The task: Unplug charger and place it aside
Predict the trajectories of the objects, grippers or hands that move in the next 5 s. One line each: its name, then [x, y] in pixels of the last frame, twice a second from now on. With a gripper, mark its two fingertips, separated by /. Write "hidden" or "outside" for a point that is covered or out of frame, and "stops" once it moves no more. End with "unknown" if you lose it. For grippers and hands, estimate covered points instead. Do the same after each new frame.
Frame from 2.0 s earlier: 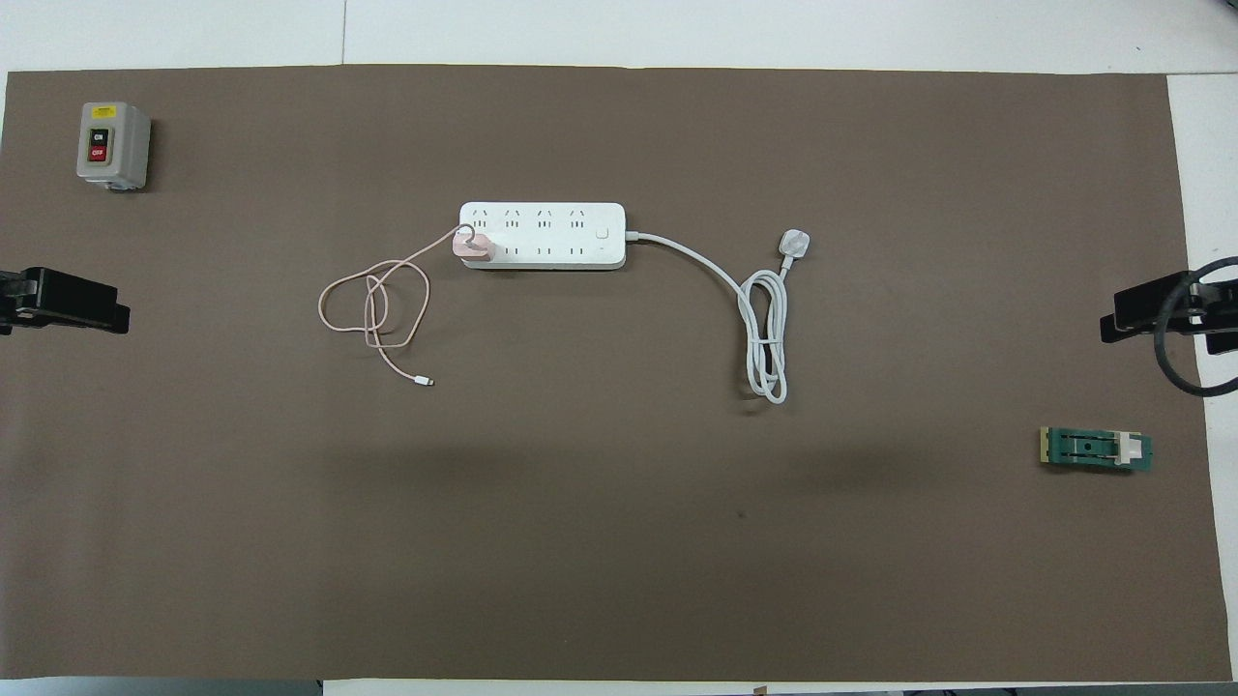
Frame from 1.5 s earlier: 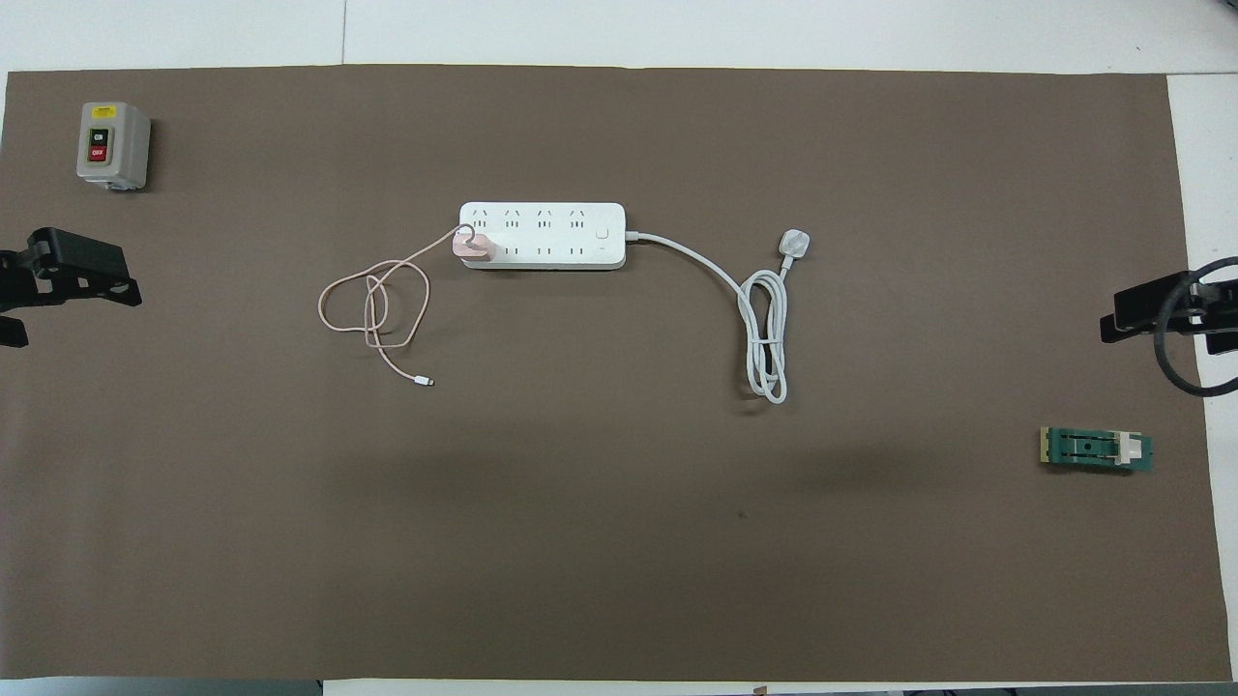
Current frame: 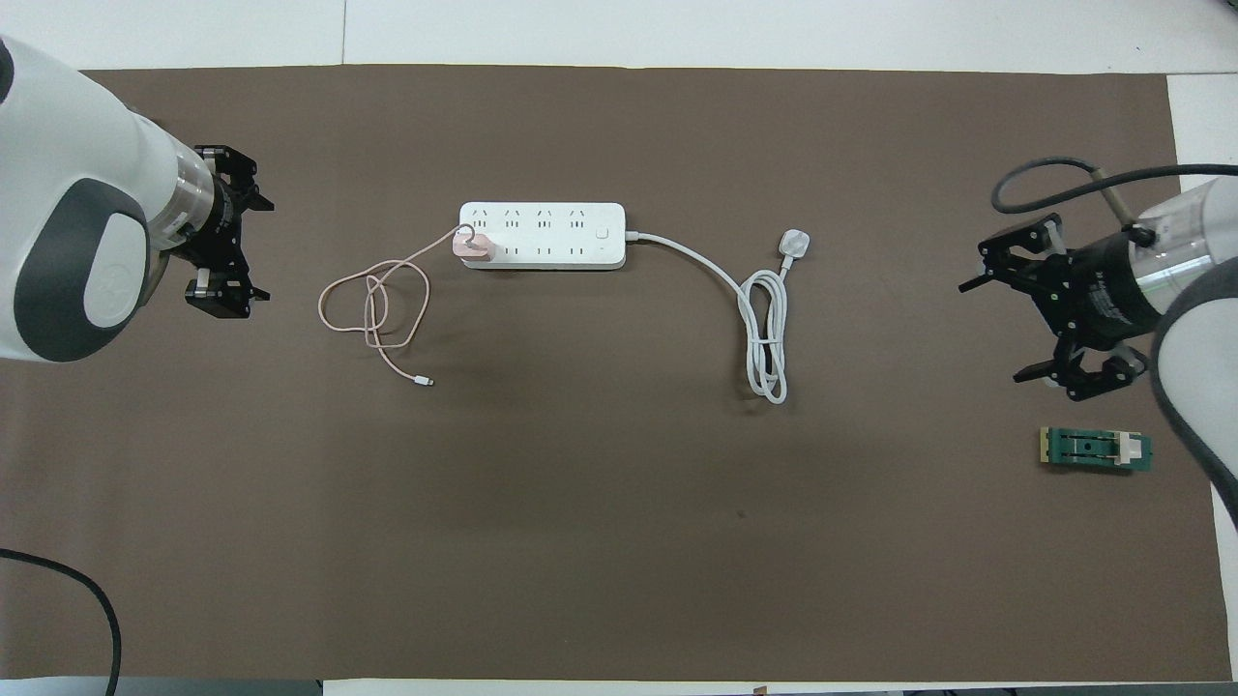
robot's left gripper: [259, 208]/[257, 290] [320, 186]/[320, 267] [365, 197]/[363, 274] [365, 169]/[367, 249] [441, 188]/[443, 260] [457, 196]/[458, 265] [465, 194]/[464, 262] [464, 196]/[466, 263] [467, 203]/[469, 271] [470, 212]/[471, 270] [468, 231]/[469, 254]
robot's right gripper: [1017, 369]/[966, 288] [830, 355]/[808, 273] [717, 345]/[700, 268] [649, 311]/[638, 242] [632, 288]/[624, 221] [620, 281]/[610, 216] [615, 267]/[605, 202] stops

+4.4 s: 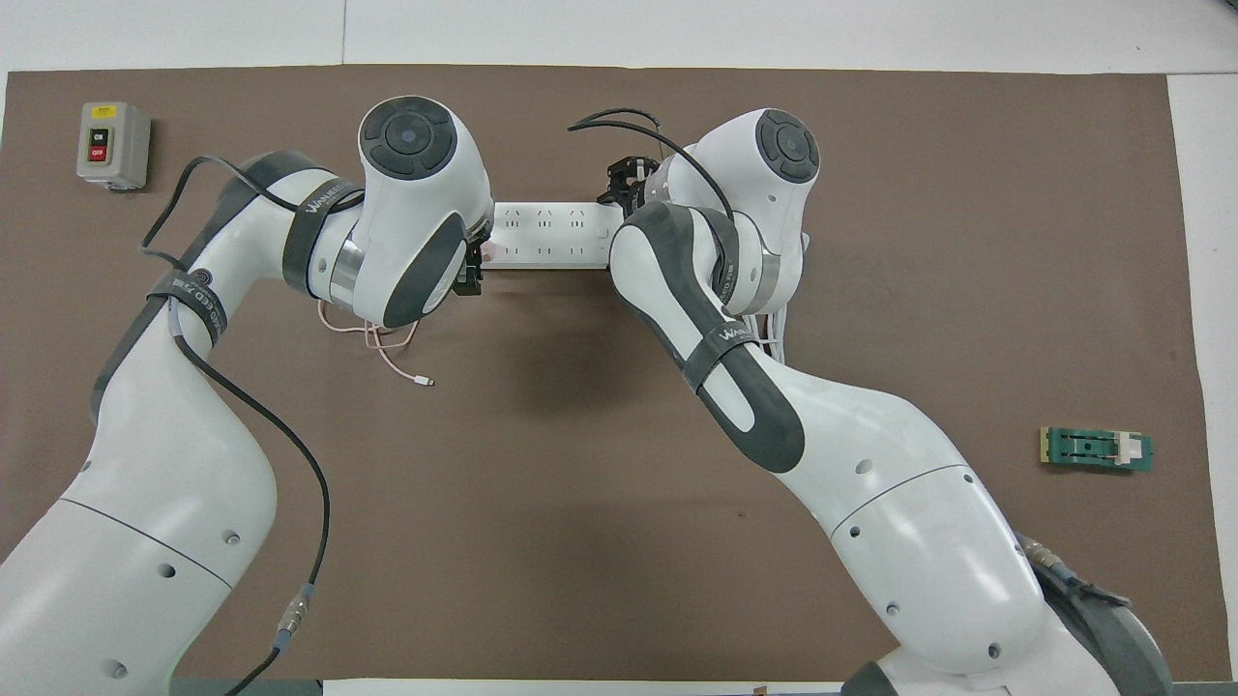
pink charger with cable: [474, 246] [474, 245] [472, 244] [451, 238] [420, 246] [333, 294] [218, 371] [202, 368] stops
robot's left gripper: [470, 208]/[471, 273] [468, 231]/[469, 254] [468, 231]/[467, 254] [440, 221]/[437, 246] [429, 224]/[412, 245] [349, 283]/[323, 295] [235, 367]/[205, 373] [210, 359]/[180, 364] [161, 345]/[76, 364] [32, 298]/outside [31, 298]/outside
robot's right gripper: [612, 262]/[604, 202] [612, 262]/[604, 202] [613, 262]/[604, 202] [613, 262]/[604, 202] [615, 261]/[606, 197] [650, 266]/[639, 200] [776, 288]/[731, 228] [946, 299]/[867, 259] [1055, 315]/[962, 298] [1135, 315]/[1034, 318] [1149, 349]/[1048, 355]

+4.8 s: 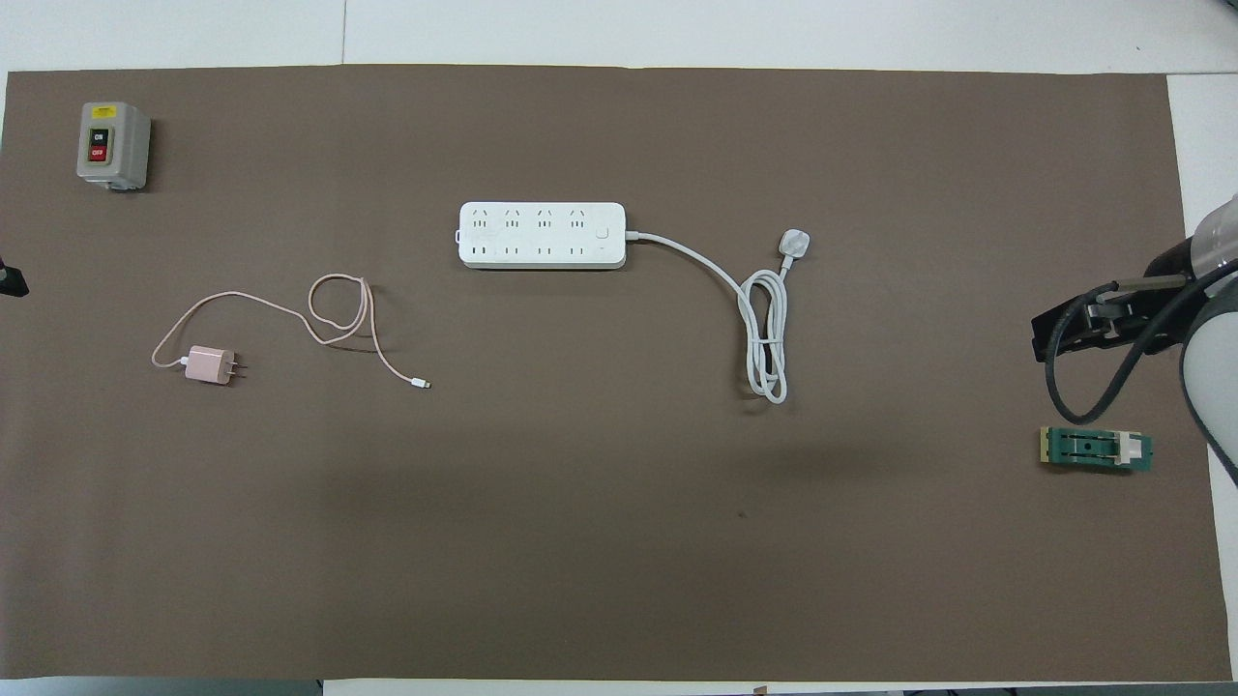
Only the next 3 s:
robot's left gripper: [7, 286]/outside [55, 312]/outside [84, 320]/outside [109, 331]/outside [107, 323]/outside [97, 332]/outside [97, 333]/outside
robot's right gripper: [1143, 343]/[1042, 349] [1174, 346]/[1074, 347] [1189, 322]/[1088, 323] [1190, 325]/[1088, 321] stops

